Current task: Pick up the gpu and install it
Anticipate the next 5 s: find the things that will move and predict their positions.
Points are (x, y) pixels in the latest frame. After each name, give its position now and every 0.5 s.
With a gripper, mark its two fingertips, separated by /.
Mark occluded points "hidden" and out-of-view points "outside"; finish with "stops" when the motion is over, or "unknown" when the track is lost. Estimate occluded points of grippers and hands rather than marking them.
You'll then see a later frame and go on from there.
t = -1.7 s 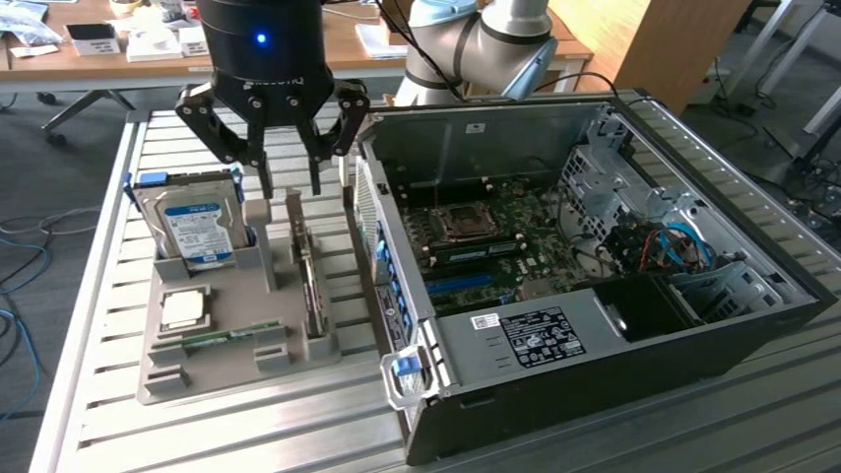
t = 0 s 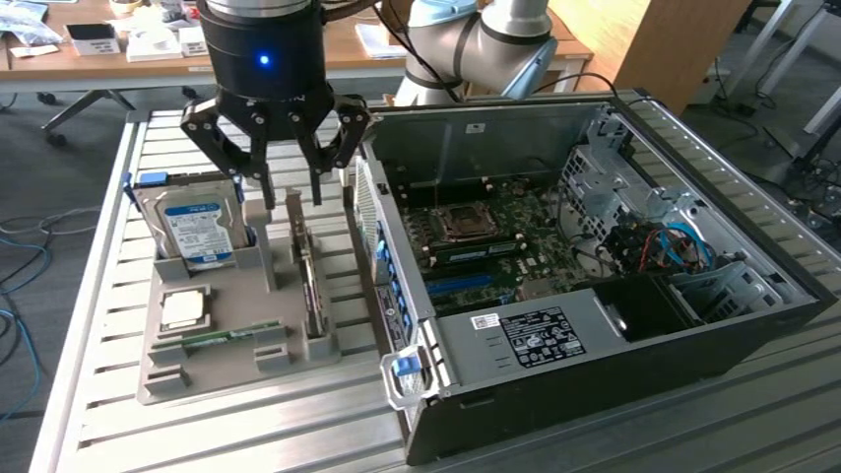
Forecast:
gripper: (315, 202)/(273, 206) (315, 204)/(273, 208) (315, 204)/(273, 208) (315, 205)/(273, 209) (316, 209)/(274, 213) (316, 214)/(275, 218) (317, 219)/(276, 223) (317, 221)/(276, 225) stops

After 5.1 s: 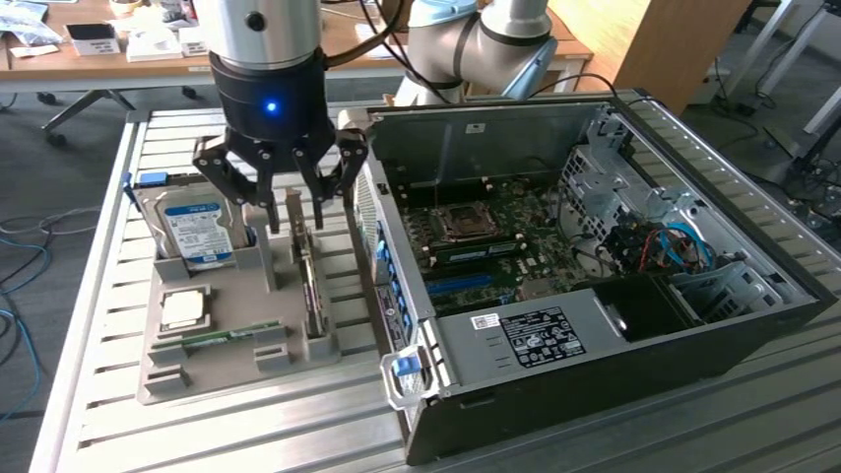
gripper: (317, 226)/(277, 230) (318, 229)/(278, 233) (318, 236)/(279, 240) (319, 237)/(280, 241) (318, 237)/(280, 241) (319, 238)/(280, 242) (319, 241)/(281, 245) stops

